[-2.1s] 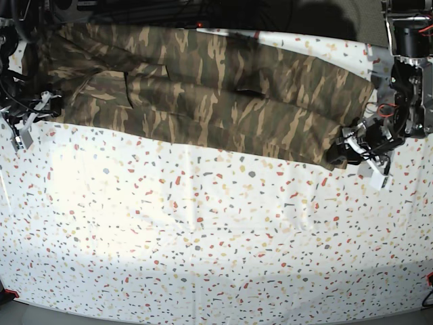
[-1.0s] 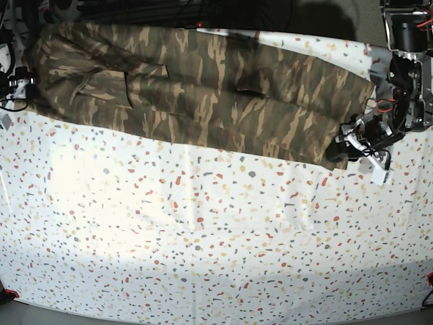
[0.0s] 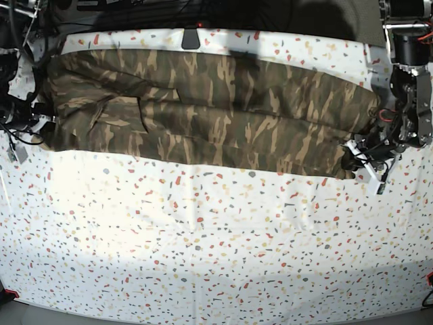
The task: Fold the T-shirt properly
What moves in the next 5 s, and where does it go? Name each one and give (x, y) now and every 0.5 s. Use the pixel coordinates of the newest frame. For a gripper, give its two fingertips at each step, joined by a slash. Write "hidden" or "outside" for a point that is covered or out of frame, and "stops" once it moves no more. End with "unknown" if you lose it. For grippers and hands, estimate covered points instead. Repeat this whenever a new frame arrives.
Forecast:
camouflage T-shirt: (209, 112) (213, 138) (222, 150) (221, 150) (221, 150) (221, 150) (221, 150) (221, 150) (221, 150) (219, 151) (205, 151)
robot's left gripper: (346, 164)/(345, 164) (356, 180)/(354, 180) (366, 187)/(364, 187) (375, 189)/(363, 188) (378, 189)/(367, 189) (388, 177)/(376, 174) (387, 162)/(369, 160) (368, 155)/(353, 156) (370, 160)/(354, 162) (359, 166)/(358, 167) (299, 170)/(298, 169)
robot's right gripper: (57, 137)/(56, 137) (64, 187)/(63, 187) (76, 185)/(71, 186) (85, 200)/(70, 202) (78, 218)/(62, 220) (117, 132)/(97, 140) (131, 107)/(111, 119) stops

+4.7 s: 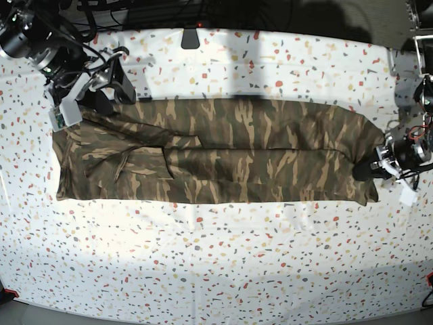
camouflage T-shirt: (218, 151) (196, 151) (175, 152) (170, 151) stops
robot's left gripper: (352, 170)/(351, 170) (271, 172)/(270, 172) (224, 175)/(222, 175) (196, 166)/(194, 166) (200, 180)/(186, 176) (234, 195)/(222, 181) (259, 158)/(249, 147) (252, 131)/(242, 123) (244, 172)/(233, 164) (236, 195)/(226, 188) (237, 195)/(227, 188)
robot's right gripper: (134, 107)/(114, 119) (134, 107)/(114, 120) (134, 107)/(114, 120) (133, 115)/(113, 127) (133, 114)/(113, 126) (133, 114)/(113, 126) (133, 114)/(113, 127) (133, 117)/(113, 130) (117, 151)/(88, 166) (69, 172)/(47, 178) (63, 172)/(47, 167)

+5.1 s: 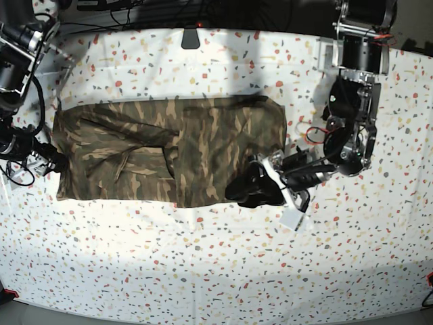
camouflage T-shirt: (170, 151) (171, 151) (175, 151) (190, 152) (219, 160) (236, 163) (241, 162) (246, 161) (246, 158) (246, 158) (243, 155)
robot's left gripper: (237, 195)/(227, 188) (237, 192)/(227, 185) (249, 169)/(240, 161) (273, 152)/(263, 145) (291, 139)/(281, 134) (292, 141)/(282, 136) (305, 145)/(294, 140) (321, 184)/(309, 177) (288, 160)/(274, 151) (274, 103)/(261, 95) (285, 97)/(271, 92)
robot's right gripper: (66, 175)/(51, 169) (77, 171)/(65, 163) (75, 170)/(75, 170) (112, 182)/(112, 181) (197, 205)/(197, 205) (266, 198)/(265, 198) (288, 208)/(283, 209) (245, 260)/(236, 262) (232, 211)/(223, 214) (232, 277)/(222, 281) (229, 232)/(219, 236)

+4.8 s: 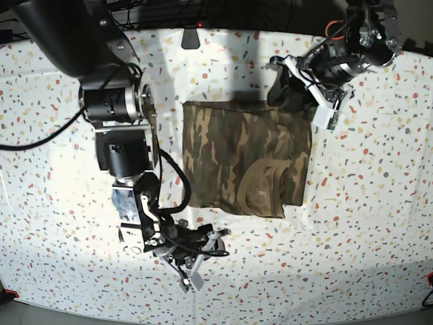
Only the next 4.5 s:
camouflage T-shirt: (246, 158) (239, 152) (232, 143) (242, 136) (252, 136) stops
robot's left gripper: (284, 105)/(270, 99) (283, 98)/(271, 95) (292, 134)/(279, 131) (293, 140)/(280, 138) (297, 150)/(283, 148) (316, 182)/(301, 176) (339, 114)/(325, 104) (390, 58)/(377, 50) outside outside
robot's right gripper: (232, 259)/(222, 263) (211, 213)/(203, 215) (179, 171)/(171, 173) (200, 127)/(193, 131) (211, 131)/(204, 135) (137, 172)/(129, 174) (101, 101)/(92, 104) (81, 27)/(72, 30) outside outside

